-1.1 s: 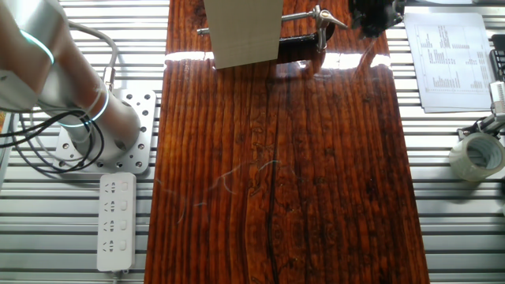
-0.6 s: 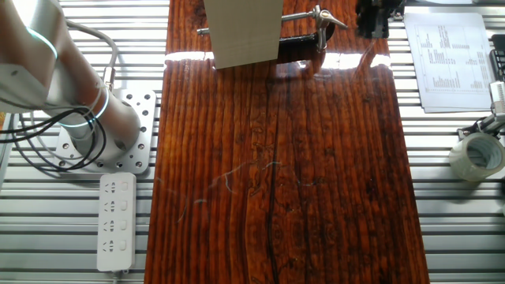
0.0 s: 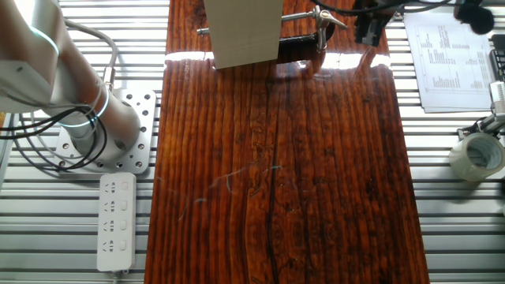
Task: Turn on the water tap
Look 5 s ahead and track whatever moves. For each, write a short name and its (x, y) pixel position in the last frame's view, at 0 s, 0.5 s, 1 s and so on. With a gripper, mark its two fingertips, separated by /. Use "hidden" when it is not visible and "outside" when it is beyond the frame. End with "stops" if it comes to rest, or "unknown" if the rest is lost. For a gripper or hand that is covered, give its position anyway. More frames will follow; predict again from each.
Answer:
gripper: (357, 36)/(357, 36) (359, 23)/(357, 30) (357, 24)/(355, 32) (350, 25)/(348, 34) (346, 25)/(344, 33) (346, 24)/(344, 32) (347, 25)/(345, 33) (346, 25)/(344, 33) (345, 28)/(345, 30) stops

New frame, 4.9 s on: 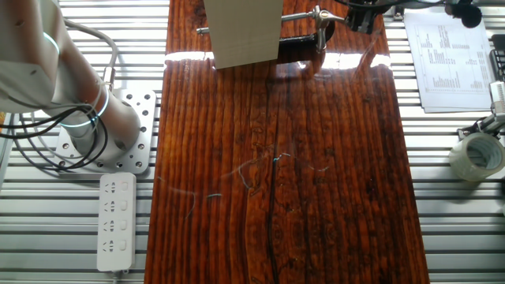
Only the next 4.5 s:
gripper: (346, 24)/(346, 26) (346, 23)/(346, 24) (347, 22)/(347, 24) (346, 22)/(346, 23) (347, 20)/(347, 22) (347, 20)/(347, 22) (347, 20)/(347, 22) (349, 20)/(350, 26) (359, 19)/(360, 28) (358, 26)/(358, 26)

